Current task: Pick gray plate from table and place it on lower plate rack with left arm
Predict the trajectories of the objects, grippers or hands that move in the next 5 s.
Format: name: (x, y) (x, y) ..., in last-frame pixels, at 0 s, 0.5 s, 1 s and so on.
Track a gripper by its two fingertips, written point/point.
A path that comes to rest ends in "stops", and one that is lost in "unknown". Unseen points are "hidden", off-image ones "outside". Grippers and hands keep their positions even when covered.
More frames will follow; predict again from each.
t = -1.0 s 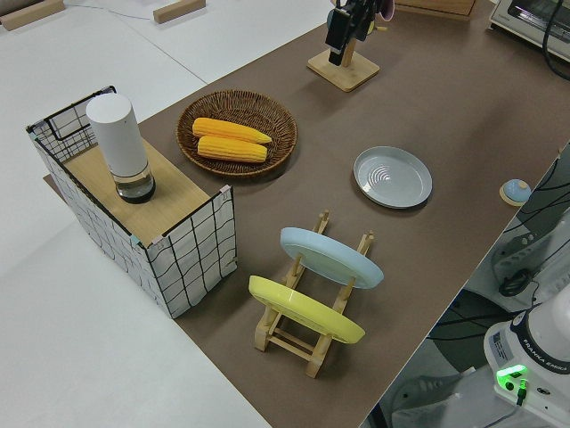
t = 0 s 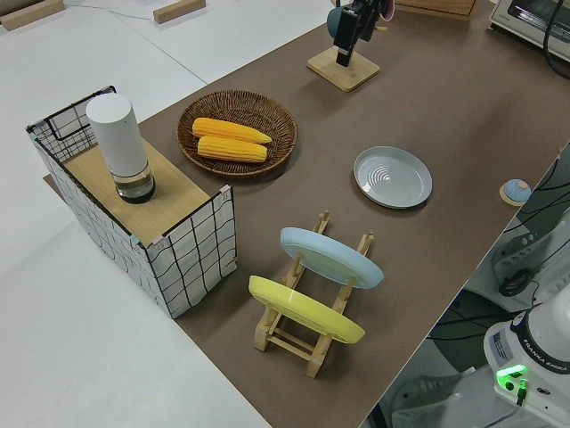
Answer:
gray plate: (393, 177) (393, 177) (393, 177) (393, 177) (393, 177) (393, 177) (390, 174) (383, 169) (373, 164) (362, 172) (358, 195)
black robot gripper: (342, 64)/(365, 39) (351, 107)/(372, 82) (360, 150)/(380, 126) (368, 190)/(386, 167) (370, 198)/(384, 179) (372, 205)/(381, 192) (373, 197)/(377, 190) (369, 185)/(371, 180) (361, 170)/(364, 165) (354, 163)/(356, 158) (354, 178)/(355, 173)

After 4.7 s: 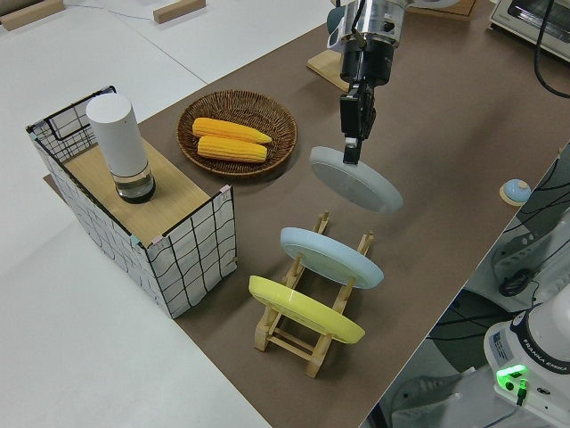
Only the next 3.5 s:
gray plate: (356, 180) (359, 208) (357, 218) (352, 219) stops
black robot gripper: (350, 162)/(353, 158) (357, 192)/(357, 187) (360, 199)/(361, 188) (362, 196)/(363, 175) (362, 172)/(366, 147) (362, 137)/(369, 113) (358, 106)/(374, 84) (353, 77)/(380, 59)

